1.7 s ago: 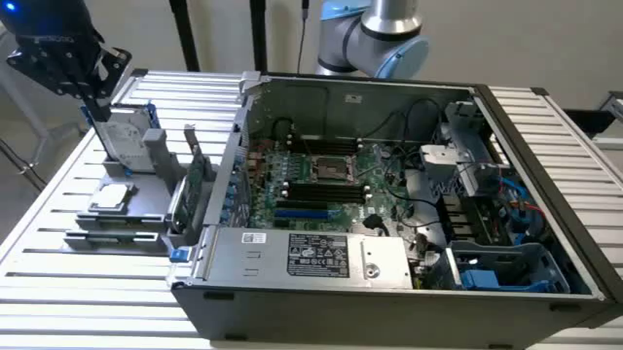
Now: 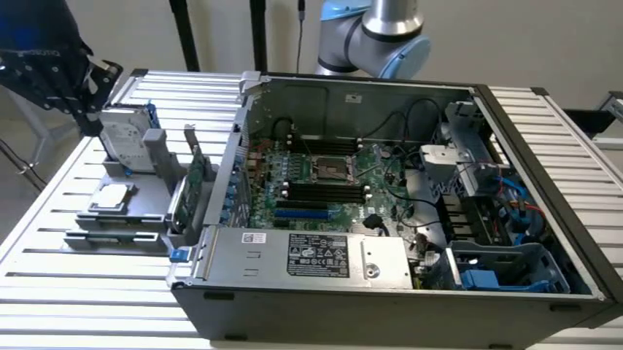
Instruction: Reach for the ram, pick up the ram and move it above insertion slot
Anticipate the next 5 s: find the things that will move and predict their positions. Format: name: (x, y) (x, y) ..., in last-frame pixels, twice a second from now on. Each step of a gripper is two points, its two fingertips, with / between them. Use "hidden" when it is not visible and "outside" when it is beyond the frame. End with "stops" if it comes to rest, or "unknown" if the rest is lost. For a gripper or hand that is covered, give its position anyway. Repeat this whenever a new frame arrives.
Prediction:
gripper: (98, 132)/(98, 132) (91, 145)/(90, 145) (86, 159)/(85, 159) (86, 165)/(85, 165) (88, 170)/(87, 170) (89, 173)/(89, 173) (89, 173)/(88, 173) (86, 170)/(85, 170) (81, 163)/(80, 163) stops

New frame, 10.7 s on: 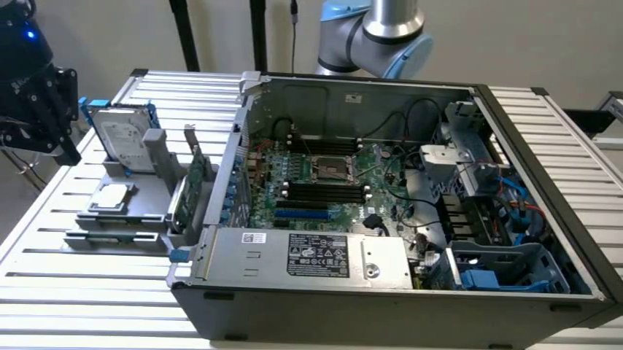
gripper: (73, 163)/(73, 164) (72, 163)/(72, 164) (72, 163)/(71, 164) (76, 158)/(67, 170) (79, 159)/(66, 178) (79, 164)/(66, 183) (81, 169)/(68, 188) (84, 174)/(72, 193) (87, 178)/(75, 198) (90, 183)/(78, 202) (93, 187)/(82, 207)

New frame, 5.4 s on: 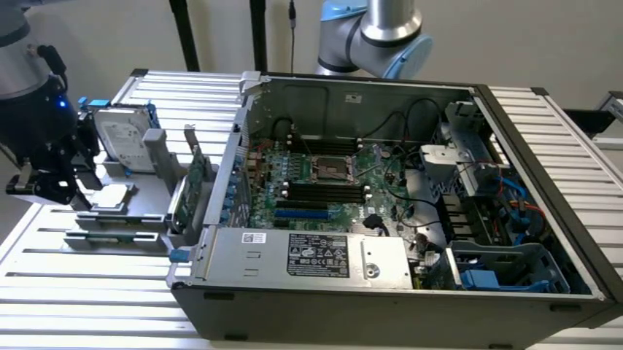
gripper: (95, 191)/(84, 210) (98, 195)/(87, 214) (101, 199)/(91, 218) (104, 203)/(94, 222) (108, 207)/(98, 226) (111, 212)/(102, 230) (114, 216)/(106, 235) (115, 221)/(107, 239) (114, 223)/(105, 242) (116, 226)/(108, 245) (119, 229)/(110, 248)

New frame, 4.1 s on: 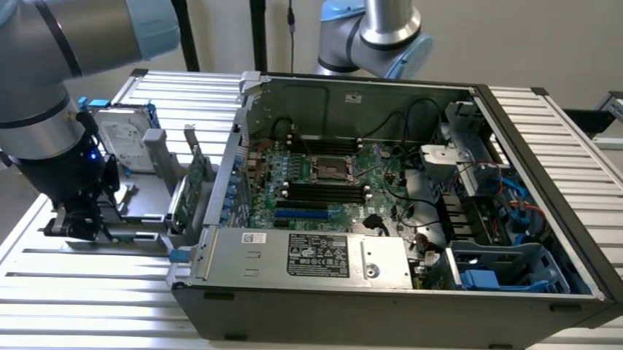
gripper: (115, 224)/(106, 243) (117, 227)/(108, 246) (120, 229)/(111, 248) (122, 230)/(115, 249) (124, 230)/(116, 248) (125, 229)/(118, 247) (126, 229)/(118, 247) (124, 234)/(120, 244) stops

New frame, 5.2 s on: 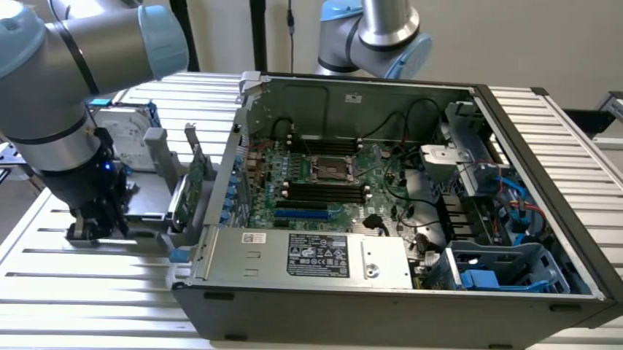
green RAM stick: (115, 235) (109, 227) (103, 219) (97, 211) (90, 201) (84, 190) (81, 180) (89, 167) (98, 154) (107, 141) (118, 133)
gripper: (121, 236)/(120, 238) (117, 230)/(116, 232) (111, 221)/(110, 223) (105, 212)/(104, 214) (98, 202)/(98, 204) (94, 191)/(93, 193) (97, 180)/(96, 182) (105, 167)/(104, 169) (114, 154)/(113, 156) (124, 140)/(123, 142) (136, 132)/(135, 134)

